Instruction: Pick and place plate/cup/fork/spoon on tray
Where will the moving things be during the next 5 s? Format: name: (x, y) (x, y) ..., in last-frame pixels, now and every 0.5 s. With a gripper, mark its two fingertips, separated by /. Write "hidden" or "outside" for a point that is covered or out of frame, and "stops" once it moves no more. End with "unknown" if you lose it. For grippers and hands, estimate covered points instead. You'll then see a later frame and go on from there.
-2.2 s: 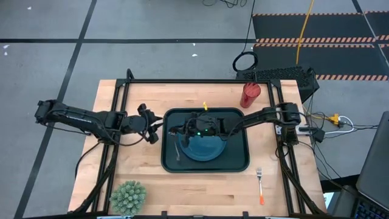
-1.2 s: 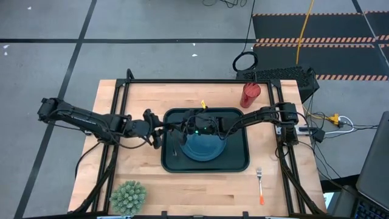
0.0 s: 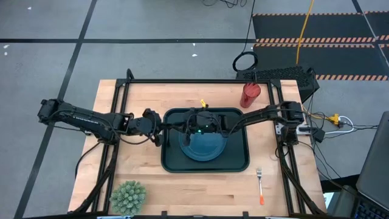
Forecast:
metal spoon with dark handle: (168, 130) (168, 133) (169, 137) (171, 141) (172, 143) (171, 142) (170, 142) (170, 143) stops
robot's left gripper: (168, 126)/(168, 126) (169, 126)/(169, 126) (172, 127)/(172, 127) (173, 128)/(173, 128) (172, 132)/(172, 132) (168, 130)/(168, 130) (167, 131)/(167, 131) (166, 132)/(170, 133) (166, 132)/(170, 134) (170, 124)/(173, 128) (170, 126)/(171, 132)
robot's right gripper: (173, 125)/(173, 123) (191, 134)/(192, 131) (209, 130)/(210, 126) (211, 129)/(212, 125) (211, 130)/(212, 126) (212, 130)/(212, 126) (212, 126)/(213, 122) stops

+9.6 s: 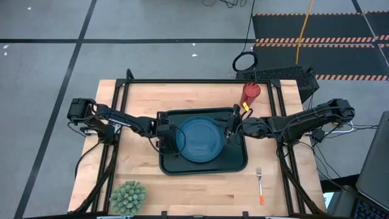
robot's left gripper: (169, 126)/(169, 131) (171, 125)/(170, 131) (171, 127)/(170, 132) (169, 127)/(168, 132) (171, 125)/(170, 131) (172, 124)/(171, 129) (174, 131)/(173, 137) (173, 137)/(171, 142) (173, 136)/(171, 141) (173, 134)/(172, 140) (177, 133)/(176, 139)

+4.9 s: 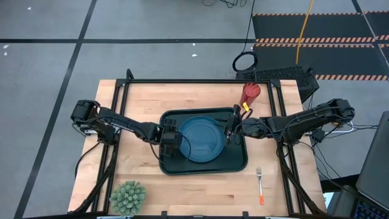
robot's left gripper: (177, 132)/(176, 138) (175, 133)/(174, 139) (175, 135)/(174, 140) (175, 134)/(174, 140) (173, 135)/(172, 140) (171, 134)/(170, 139) (172, 133)/(171, 139) (173, 127)/(173, 133) (178, 128)/(179, 134) (196, 120)/(197, 128) (198, 124)/(198, 131)
robot's right gripper: (214, 122)/(215, 119) (214, 122)/(215, 119) (214, 122)/(215, 119) (214, 122)/(215, 118) (214, 121)/(215, 118) (215, 122)/(217, 119) (218, 118)/(220, 115) (220, 117)/(222, 115) (230, 130)/(231, 128) (243, 153)/(245, 151) (255, 183)/(258, 182)

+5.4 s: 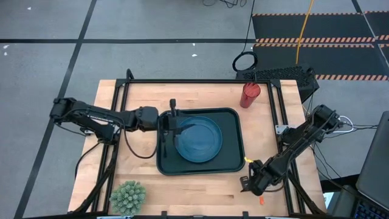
fork with orange handle: (260, 186) (260, 186) (260, 186) (261, 188) (263, 194) (236, 178) (210, 162) (190, 149) (169, 144) (165, 144) (163, 143)
robot's left gripper: (195, 117)/(195, 124) (194, 111)/(195, 118) (193, 110)/(194, 117) (192, 109)/(193, 116) (189, 104)/(190, 111) (189, 102)/(191, 108) (192, 114)/(192, 121) (170, 107)/(170, 115) (159, 101)/(161, 108) (153, 104)/(154, 111) (152, 102)/(153, 110)
robot's right gripper: (253, 187)/(255, 187) (259, 185)/(261, 184) (258, 181)/(262, 180) (258, 182)/(259, 182) (258, 188)/(258, 188) (235, 178)/(235, 178) (207, 160)/(207, 160) (189, 146)/(189, 146) (165, 140)/(165, 140) (161, 142)/(161, 142) (160, 142)/(160, 142)

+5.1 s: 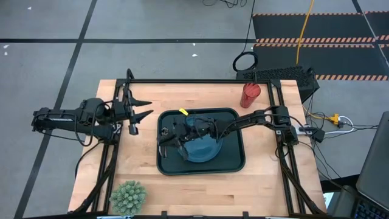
fork with orange handle: (163, 143) hidden hidden hidden (174, 143) (173, 142) (172, 140) (173, 141) (174, 142) stops
robot's left gripper: (152, 102)/(153, 110) (151, 102)/(152, 109) (145, 100)/(147, 107) (143, 99)/(145, 107) (142, 98)/(143, 106) (143, 100)/(145, 107) (146, 108)/(146, 115) (147, 113)/(147, 120) (147, 120)/(146, 127) (146, 123)/(145, 130) (145, 130)/(143, 136)
robot's right gripper: (159, 142)/(159, 142) (164, 131)/(164, 131) (161, 127)/(161, 127) (155, 131)/(155, 131) (167, 136)/(167, 136) (170, 139)/(170, 139) (170, 133)/(170, 133) (172, 134)/(172, 134) (170, 136)/(170, 136) (169, 136)/(171, 136) (166, 134)/(169, 133)

